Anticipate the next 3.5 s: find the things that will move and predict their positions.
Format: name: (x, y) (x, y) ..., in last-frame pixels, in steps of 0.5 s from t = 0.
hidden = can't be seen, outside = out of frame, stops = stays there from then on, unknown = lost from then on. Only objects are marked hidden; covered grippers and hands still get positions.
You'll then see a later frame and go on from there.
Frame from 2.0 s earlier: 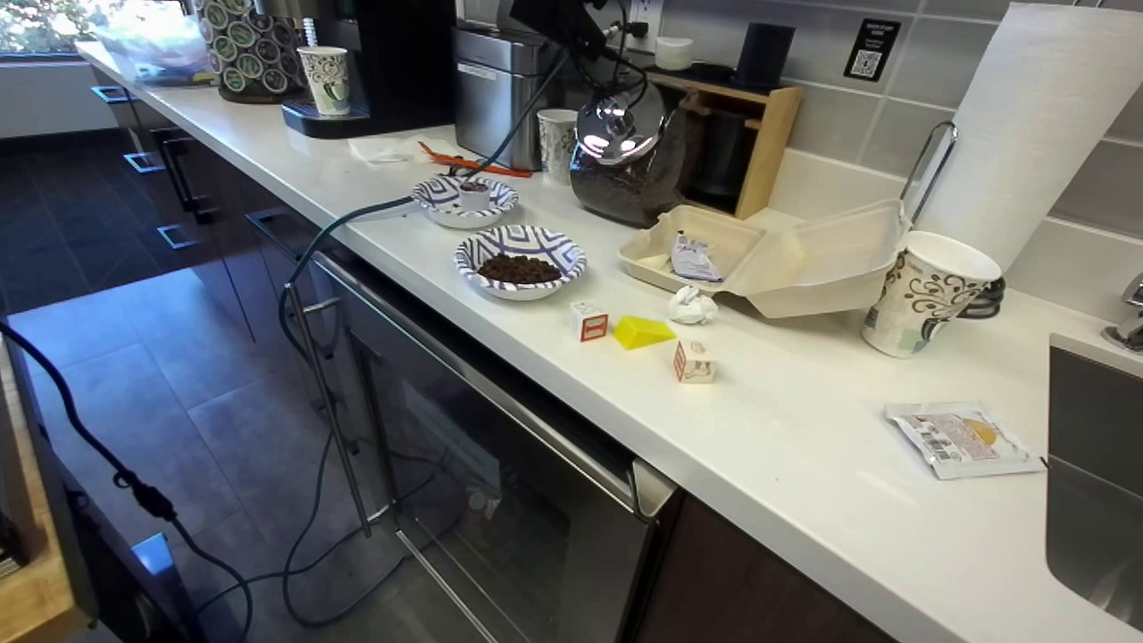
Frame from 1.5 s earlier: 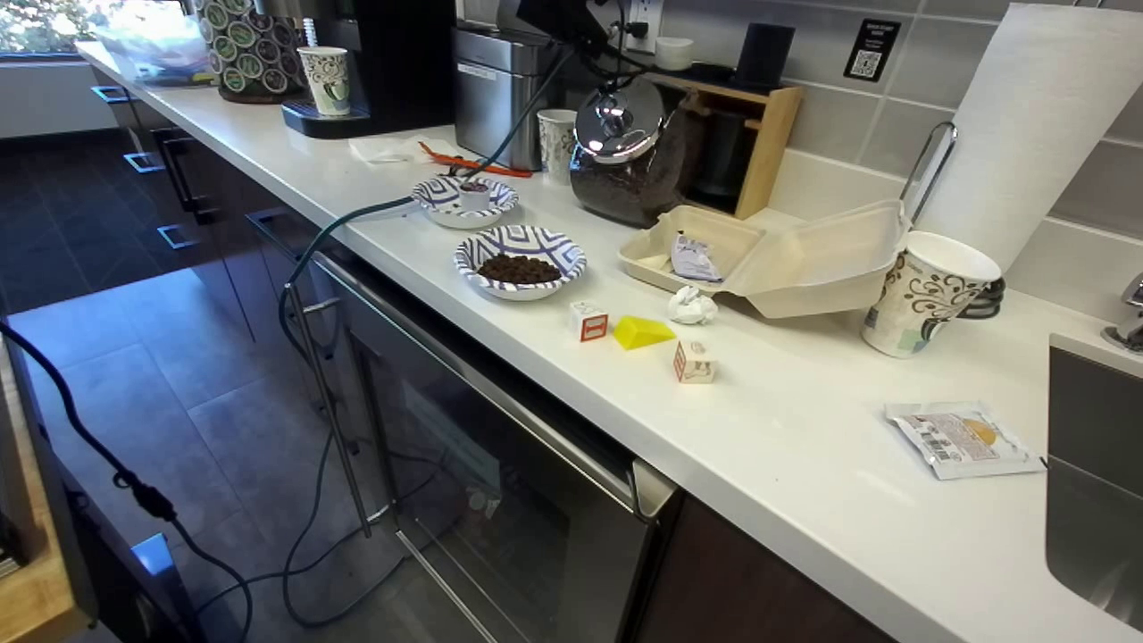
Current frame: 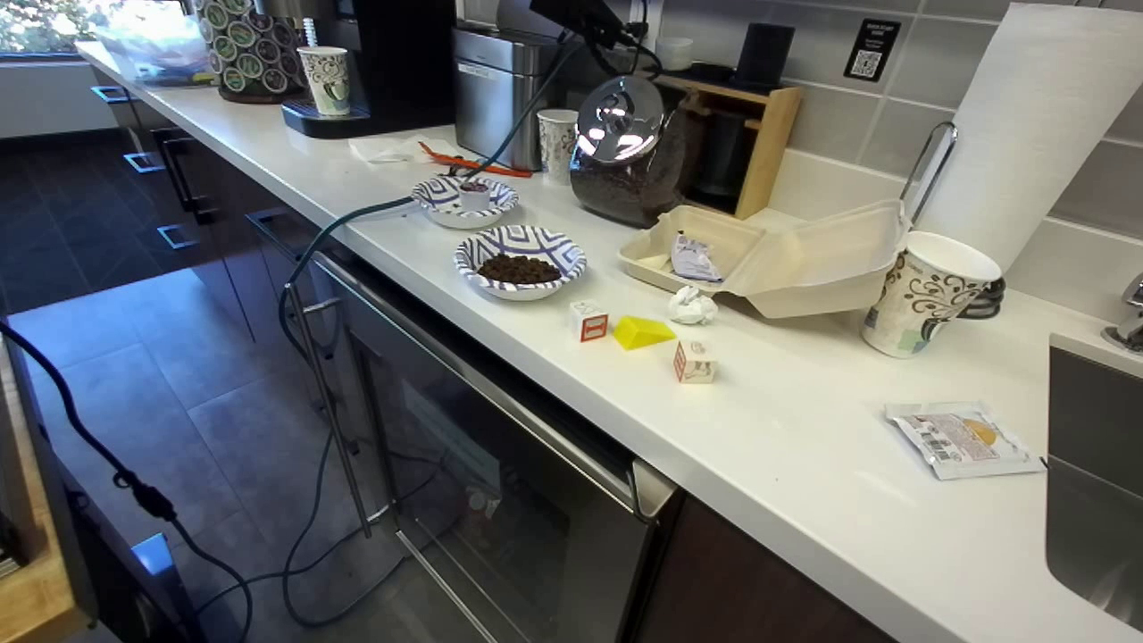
steel bin lid: (543, 9) (535, 11) (516, 18) (509, 34) stops

